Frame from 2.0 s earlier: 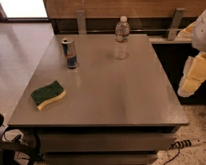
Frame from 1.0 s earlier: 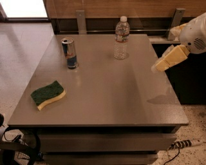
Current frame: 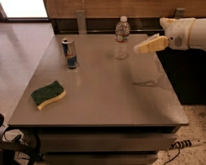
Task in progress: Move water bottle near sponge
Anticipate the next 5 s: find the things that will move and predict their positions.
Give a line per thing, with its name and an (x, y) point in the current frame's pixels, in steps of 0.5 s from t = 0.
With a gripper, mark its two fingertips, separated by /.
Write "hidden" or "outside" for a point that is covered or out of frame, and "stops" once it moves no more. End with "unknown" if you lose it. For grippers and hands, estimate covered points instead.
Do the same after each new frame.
clear plastic water bottle: (122, 39) (122, 39) (122, 39) (122, 39) (122, 39) (122, 39) (122, 39) (122, 38) (121, 35) (120, 35) (121, 31)
robot gripper: (135, 49)/(161, 20) (133, 48)/(159, 22) (131, 47)/(158, 24) (128, 45)/(155, 25) (123, 42)/(150, 24) (119, 41)/(146, 24) (116, 41)/(142, 24) (116, 36)/(132, 26) (118, 34)/(127, 27) (117, 33)/(126, 27) (118, 29)/(127, 24)

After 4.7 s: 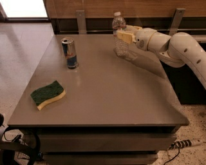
clear plastic water bottle: (120, 35) (122, 29) (122, 29) (122, 30) (116, 37) (107, 42) (105, 45) (94, 54) (84, 64) (77, 72) (78, 75)
robot gripper: (117, 33)/(126, 27) (118, 28)/(128, 22) (119, 28)/(129, 21) (119, 30)/(130, 22) (113, 37)/(125, 29) (103, 43)/(116, 33) (101, 47)/(114, 36) (90, 56)/(104, 46) (78, 66)/(93, 55) (71, 73)/(86, 63) (72, 76)/(87, 66)

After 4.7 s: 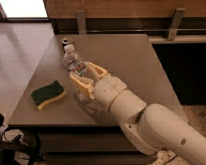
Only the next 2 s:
clear plastic water bottle: (77, 73) (78, 75) (80, 77) (83, 78) (85, 76)
robot gripper: (71, 74)/(86, 63) (72, 77)/(87, 67) (74, 80)/(90, 71) (76, 82)/(93, 73) (78, 82)/(96, 71)

